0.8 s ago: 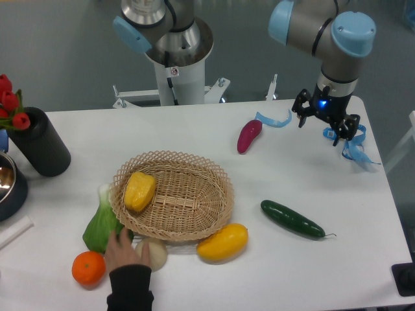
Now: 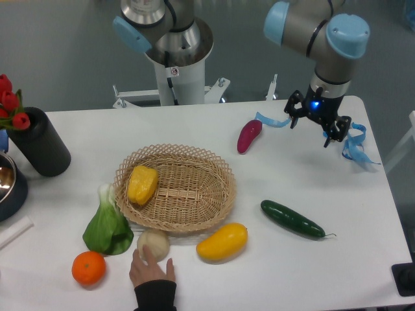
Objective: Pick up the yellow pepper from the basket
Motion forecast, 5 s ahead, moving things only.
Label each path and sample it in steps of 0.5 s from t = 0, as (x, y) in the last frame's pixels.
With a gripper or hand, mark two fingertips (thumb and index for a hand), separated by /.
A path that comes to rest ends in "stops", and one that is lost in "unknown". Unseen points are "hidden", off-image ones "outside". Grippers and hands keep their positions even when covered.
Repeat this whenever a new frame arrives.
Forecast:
yellow pepper: (142, 185) (141, 183) (141, 183) (141, 183) (141, 183) (141, 183) (142, 185) (142, 187) (142, 189) (144, 190) (169, 186)
human hand: (170, 259)/(145, 246) (193, 246)/(184, 229) outside outside outside outside outside outside outside outside outside
gripper: (325, 144)/(295, 127) (309, 142)/(275, 130) (274, 158)/(239, 146) (230, 176)/(198, 159) (186, 187)/(155, 170) (162, 185)/(130, 169) (163, 188)/(132, 173) (162, 191)/(132, 176) (160, 190)/(129, 176) (159, 190)/(129, 176) (158, 193)/(134, 181)

